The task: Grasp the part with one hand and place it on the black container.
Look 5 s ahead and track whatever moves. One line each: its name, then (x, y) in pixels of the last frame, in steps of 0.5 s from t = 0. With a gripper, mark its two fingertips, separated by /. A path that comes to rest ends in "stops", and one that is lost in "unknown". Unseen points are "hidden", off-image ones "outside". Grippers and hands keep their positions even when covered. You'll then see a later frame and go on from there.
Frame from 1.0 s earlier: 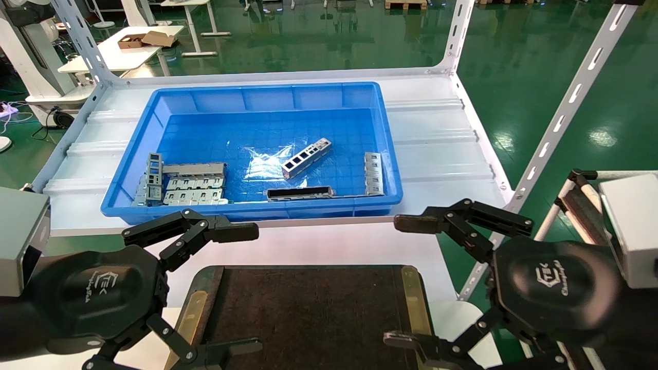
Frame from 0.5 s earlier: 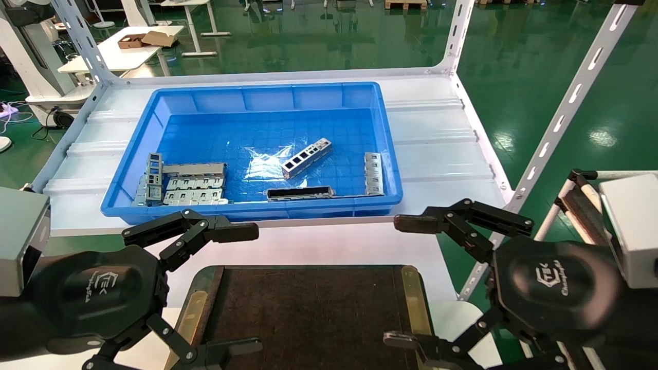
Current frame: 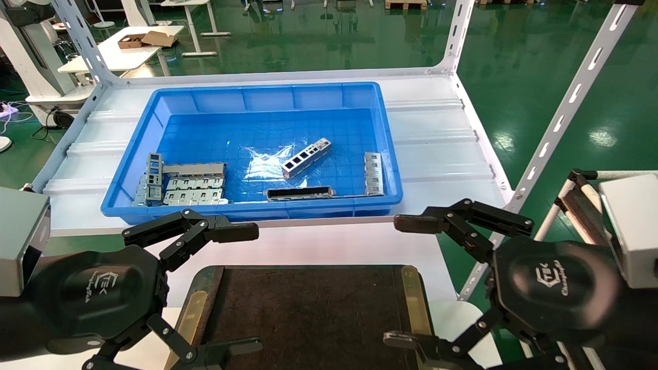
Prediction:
perforated silver metal bracket: (307, 158) (307, 158) (307, 158) (307, 158) (307, 158) (308, 159) (309, 159) (311, 160) (309, 125) (325, 107) (331, 165)
robot's left gripper: (256, 315)/(253, 233) (289, 250)/(274, 190) (322, 179)/(298, 144) (322, 157)/(295, 134) (313, 160)/(285, 140) (313, 162)/(287, 146) (313, 165)/(295, 155) (306, 159)/(299, 155) (307, 128)/(300, 125) (318, 113)/(312, 110) (314, 169)/(309, 165)
robot's right gripper: (423, 325)/(425, 238) (423, 325)/(425, 238) (423, 325)/(425, 238) (423, 325)/(425, 238) (423, 325)/(425, 238) (419, 319)/(421, 241) (410, 300)/(412, 254) (406, 283)/(407, 268) stops

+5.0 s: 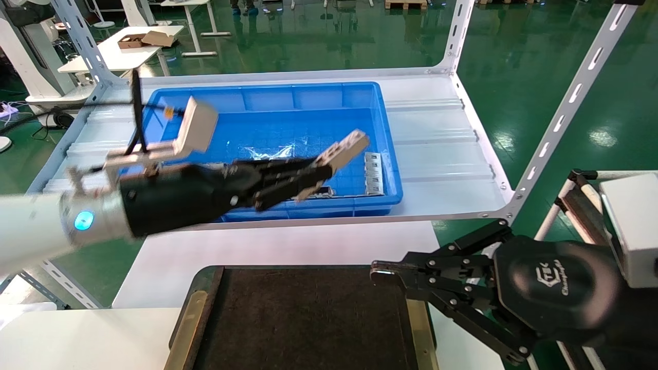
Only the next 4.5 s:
perforated silver metal bracket: (331, 165) (314, 252) (324, 286) (324, 299) (318, 298) (316, 300) (318, 302) (318, 306) (321, 311) (322, 313)
robot's left gripper: (314, 169)/(309, 165) (307, 250)/(302, 247) (324, 296)/(318, 294) (316, 297)/(310, 297) (316, 295)/(310, 296) (314, 302)/(308, 304) (319, 305)/(312, 306) (317, 310)/(311, 311) (321, 309)/(312, 311) (316, 294)/(299, 295)
robot's right gripper: (406, 277)/(406, 273) (406, 277)/(406, 273) (406, 277)/(406, 273) (406, 277)/(406, 273) (406, 277)/(406, 273) (406, 277)/(406, 273) (406, 277)/(406, 273) (406, 278)/(407, 273) (407, 287)/(408, 264) (413, 307)/(415, 249)

